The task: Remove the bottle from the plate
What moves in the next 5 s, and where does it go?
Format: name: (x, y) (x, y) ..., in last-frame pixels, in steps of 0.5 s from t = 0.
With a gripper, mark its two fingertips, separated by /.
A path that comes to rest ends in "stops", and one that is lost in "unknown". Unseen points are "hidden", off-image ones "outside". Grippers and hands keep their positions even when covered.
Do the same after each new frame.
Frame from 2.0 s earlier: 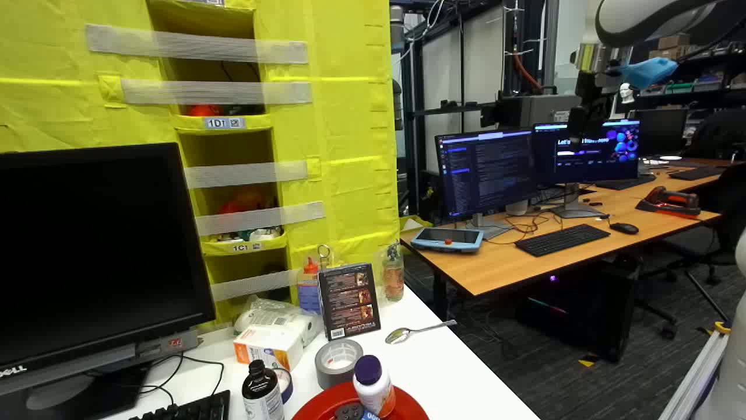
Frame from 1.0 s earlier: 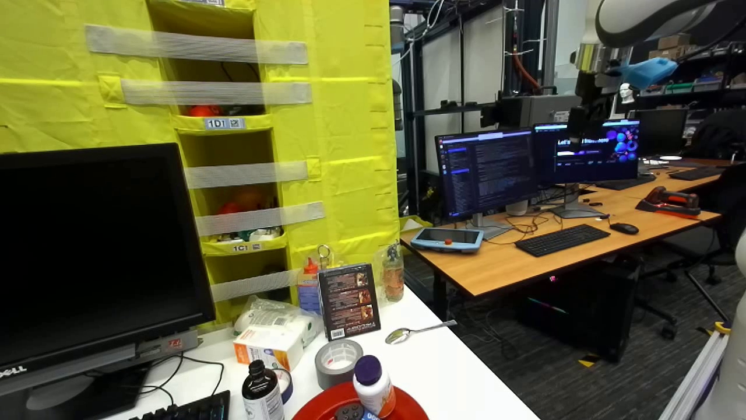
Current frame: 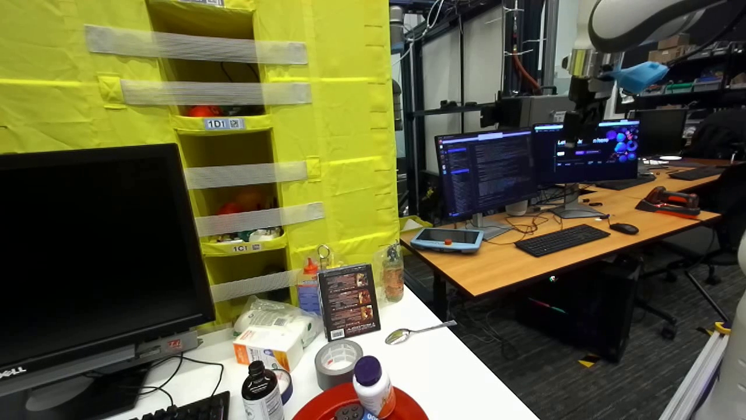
gripper: (586, 145)/(569, 158) (547, 189)/(537, 211) (520, 234)/(524, 266) (483, 239)/(497, 272) (454, 265)/(476, 299) (419, 277)/(438, 316) (417, 277)/(435, 317) (394, 303)/(410, 345) (359, 342)/(374, 389) (352, 353)/(358, 376) (352, 353)/(354, 364)

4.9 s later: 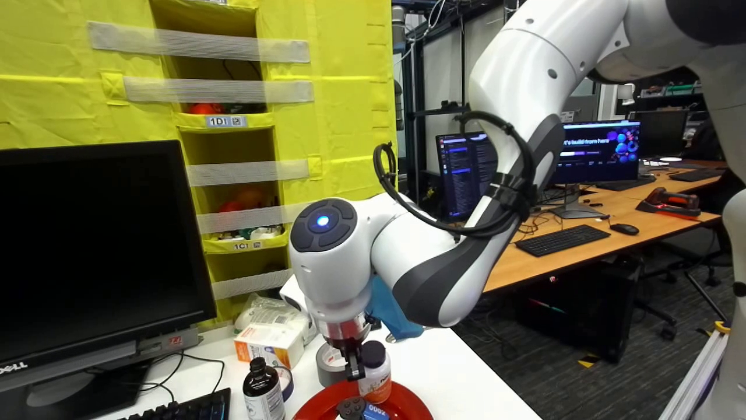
white bottle with purple cap and orange label: (374, 372) (374, 379) (374, 379) (375, 380) (377, 380) (378, 380) (378, 380) (377, 380) (373, 378) (356, 355) (349, 325)
gripper: (353, 354)/(354, 362) (342, 347)/(347, 382) (345, 323)/(348, 374) (362, 315)/(363, 362) (356, 334)/(358, 386) (354, 341)/(357, 395) (368, 340)/(369, 390) (375, 357)/(376, 395) (372, 357)/(372, 393) (355, 334)/(350, 370) (355, 308)/(339, 336)

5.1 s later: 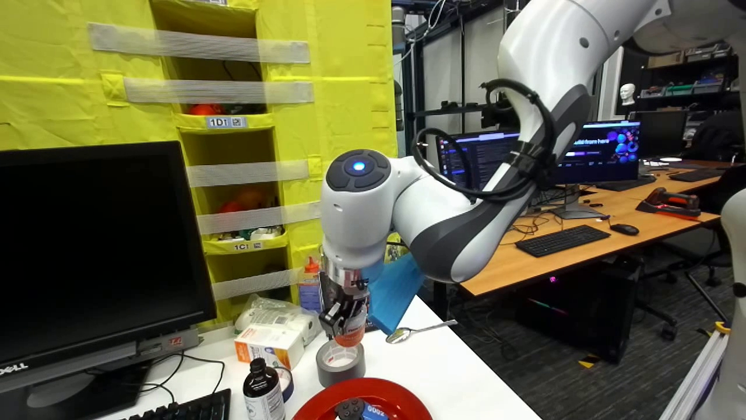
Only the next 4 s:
white bottle with purple cap and orange label: (349, 317) (377, 314) (402, 331) (402, 337) (401, 342) (402, 348) (406, 354) stops
gripper: (359, 303)/(340, 329) (390, 304)/(368, 323) (413, 320)/(393, 341) (403, 335)/(387, 360) (404, 338)/(390, 363) (410, 331)/(396, 355) (413, 331)/(396, 357) (403, 321)/(384, 356) (386, 292)/(362, 326)

